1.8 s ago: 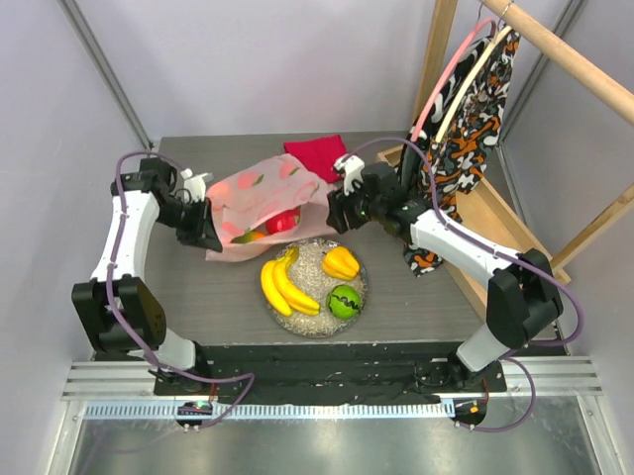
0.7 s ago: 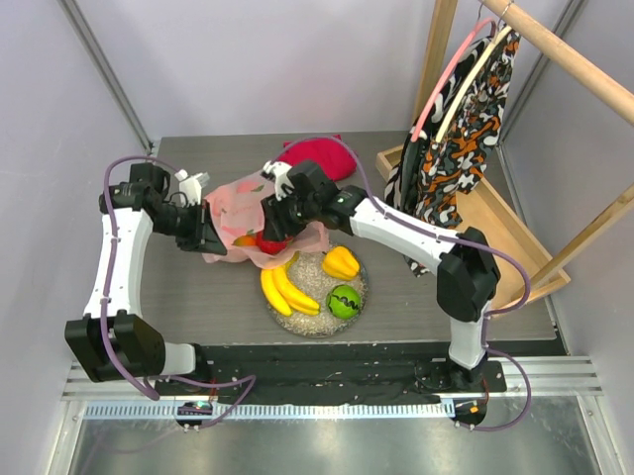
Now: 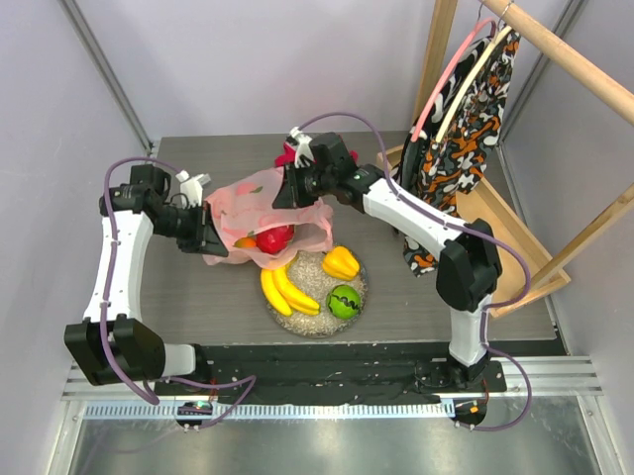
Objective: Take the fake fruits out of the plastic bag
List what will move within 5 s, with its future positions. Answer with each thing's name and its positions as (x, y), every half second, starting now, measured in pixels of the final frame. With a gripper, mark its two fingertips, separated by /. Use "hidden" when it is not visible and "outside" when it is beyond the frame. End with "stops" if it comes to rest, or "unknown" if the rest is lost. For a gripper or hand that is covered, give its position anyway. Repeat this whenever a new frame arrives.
pink plastic bag: (267, 217) (267, 217) (267, 217) (267, 215) (263, 215) (258, 216) (255, 218) (249, 226) (245, 231) (253, 229) (261, 227)
red dragon fruit: (274, 237) (272, 238) (275, 231) (276, 229) (269, 230) (261, 227) (258, 223) (259, 222) hidden hidden (259, 229)
robot's left gripper: (227, 253)/(228, 252) (228, 247)/(228, 247) (231, 246)/(232, 245) (232, 245)/(233, 245) (235, 245)/(235, 245) (235, 245)/(236, 245) (235, 239)/(236, 239) (249, 244)/(250, 244) (266, 256)/(266, 256) (237, 244)/(238, 245) (236, 254)/(237, 255)
robot's right gripper: (274, 207)/(275, 206) (281, 243)/(282, 243) (269, 226)/(283, 223) (265, 214)/(292, 212) (268, 231)/(296, 231) (263, 222)/(270, 223) (277, 218)/(286, 219) (262, 211)/(281, 217) (255, 207)/(270, 214) (278, 212)/(278, 212) (269, 205)/(284, 210)

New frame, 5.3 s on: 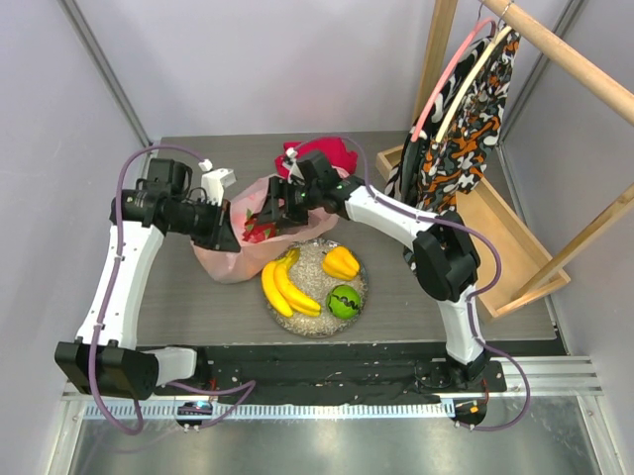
pink plastic bag: (260, 227) (258, 229) (251, 229) (252, 228) (256, 232) (256, 232) (250, 226) (250, 223) (250, 225) (247, 228) (248, 233)
red dragon fruit: (260, 229) (263, 234) (261, 232) (269, 228) (278, 220) (299, 194) (301, 230) (300, 248) (300, 254) (298, 260) (295, 262)
small yellow banana: hidden hidden (254, 222) (252, 222) (254, 226) hidden hidden hidden hidden hidden (248, 235)
robot's left gripper: (240, 248)/(240, 248) (245, 252)/(245, 252) (247, 258)/(248, 258) (241, 232)/(241, 232) (241, 220)/(241, 220) (237, 215)/(238, 215) (221, 192)/(221, 192) (210, 194)/(211, 194) (210, 201)/(210, 201) (210, 213)/(211, 213) (205, 243)/(206, 244)
robot's right gripper: (259, 223)/(277, 226) (268, 224)/(291, 232) (259, 213)/(267, 216) (274, 214)/(281, 217) (255, 207)/(260, 204) (285, 156)/(293, 150) (292, 232)/(297, 221) (286, 238)/(291, 227) (287, 246)/(290, 236) (282, 245)/(290, 219) (253, 213)/(256, 206)

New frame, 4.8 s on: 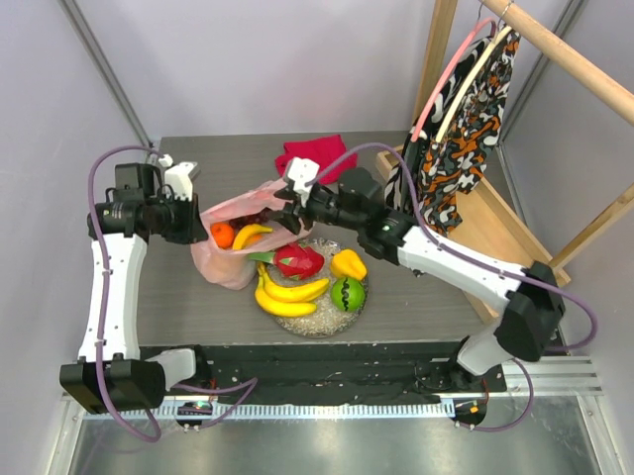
pink plastic bag: (245, 234) (253, 233) (256, 234) (251, 240) (243, 246) (241, 242) (238, 240) (246, 246) (253, 249) stops
orange: (222, 235) (221, 236) (225, 244) (221, 244) hidden (229, 242) (248, 236) (286, 272) (313, 311) (324, 323) (328, 322)
small yellow banana: (250, 235) (245, 236) (238, 247) hidden hidden hidden (244, 239) hidden (262, 247) stops
dark purple grapes: (250, 220) (245, 224) hidden (272, 213) (261, 214) hidden (241, 219) hidden hidden hidden hidden
robot's left gripper: (206, 235)/(207, 235) (203, 257)/(203, 257) (205, 274)/(206, 275) (210, 264)/(211, 265) (220, 261)/(221, 262) (216, 260)/(217, 260) (209, 235)/(210, 235) (206, 224)/(207, 224) (210, 226)/(211, 227) stops
robot's right gripper: (267, 214)/(275, 195) (255, 245)/(257, 240) (226, 242)/(233, 230) (212, 255)/(232, 234) (199, 263)/(217, 245) (209, 261)/(224, 243) (230, 212)/(246, 192) (289, 294)/(288, 264) (314, 318)/(305, 290) (330, 334)/(317, 309) (331, 336)/(315, 302)

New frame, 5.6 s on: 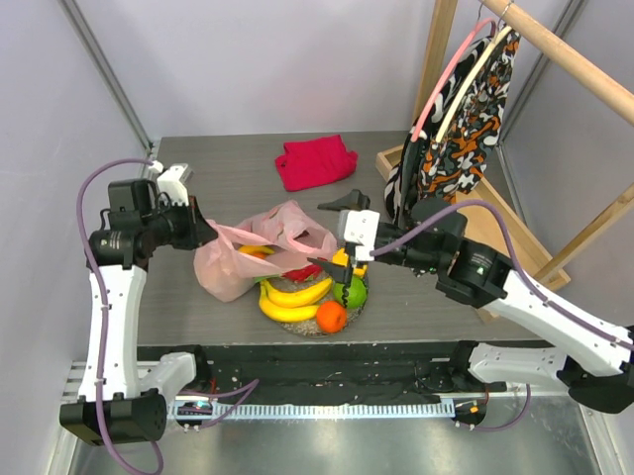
pink plastic bag: (258, 250) (255, 252) (256, 234) (269, 166) (292, 186) (307, 197) (310, 194) (309, 191) (308, 193) (303, 200) (302, 203)
green and orange mango: hidden hidden hidden (263, 213) (297, 214) hidden hidden hidden hidden (314, 206) (315, 207)
small yellow banana: (256, 249) (253, 251) hidden hidden hidden hidden (276, 211) hidden hidden hidden hidden
robot's left gripper: (216, 233)/(216, 233) (217, 239)/(218, 239) (217, 207)/(217, 207) (221, 122)/(222, 122) (245, 187)/(246, 187) (255, 225)/(255, 225) (260, 220)/(261, 220) (259, 226)/(260, 226) (259, 229)/(260, 229) (259, 245)/(260, 245) (267, 251)/(268, 251)
robot's right gripper: (306, 256)/(315, 207) (283, 258)/(290, 215) (300, 206)/(301, 206) (317, 89)/(317, 88) (356, 144)/(356, 143) (318, 211)/(333, 187) (297, 228)/(299, 225) (291, 215)/(292, 212) (290, 221)/(291, 219) (307, 199)/(315, 190) (309, 207)/(321, 193)

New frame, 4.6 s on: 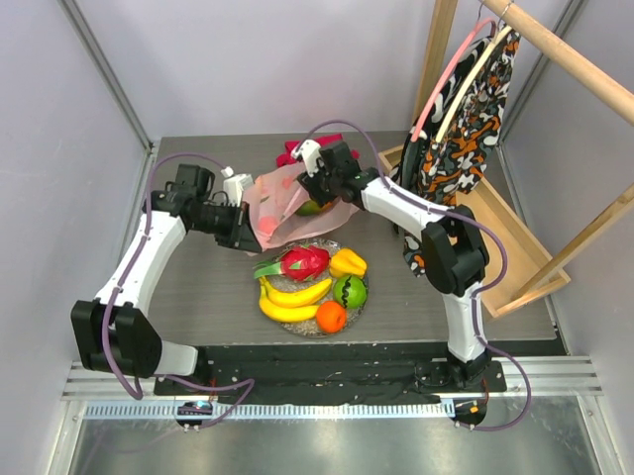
pink plastic bag: (299, 204) (302, 203) (305, 203) (306, 202) (306, 200) (304, 194) (305, 195) stops
robot's left gripper: (261, 249)/(262, 249) (267, 249)/(268, 249) (267, 244)/(268, 244) (267, 245)/(267, 245) (267, 245)/(267, 245) (267, 223)/(267, 224) (268, 231)/(268, 232) (273, 236)/(273, 236) stops
robot's right gripper: (311, 198)/(321, 187) (311, 207)/(320, 194) (313, 213)/(314, 207) (318, 218)/(319, 198) (315, 213)/(316, 190) (327, 201)/(334, 178) (355, 209)/(368, 188) (328, 219)/(330, 214) (320, 220)/(322, 205) (317, 218)/(317, 194) (322, 209)/(321, 190)

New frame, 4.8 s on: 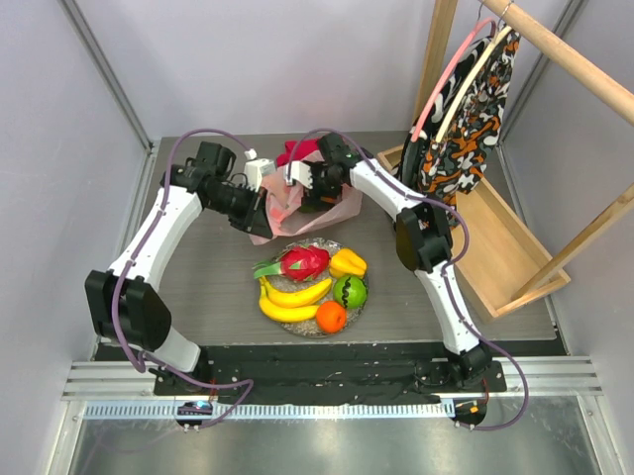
green and orange mango: (319, 202) (325, 210) (325, 247) (325, 284) (320, 286) (312, 249) (317, 227) (321, 236) (324, 247) stops
robot's left gripper: (272, 235)/(273, 235) (272, 229)/(273, 229) (275, 211)/(276, 211) (269, 210)/(270, 211) (265, 215)/(266, 215) (257, 212)/(258, 212) (254, 191)/(255, 192) (262, 197)/(262, 197) (265, 196)/(266, 197) (265, 198)/(266, 199) (262, 214)/(263, 215)
robot's right gripper: (318, 209)/(317, 185) (330, 219)/(329, 199) (329, 205)/(333, 182) (339, 297)/(331, 272) (329, 303)/(318, 278) (302, 316)/(301, 289) (325, 237)/(335, 217) (323, 244)/(330, 225) (324, 261)/(334, 237) (326, 234)/(337, 208) (316, 189)/(324, 175)

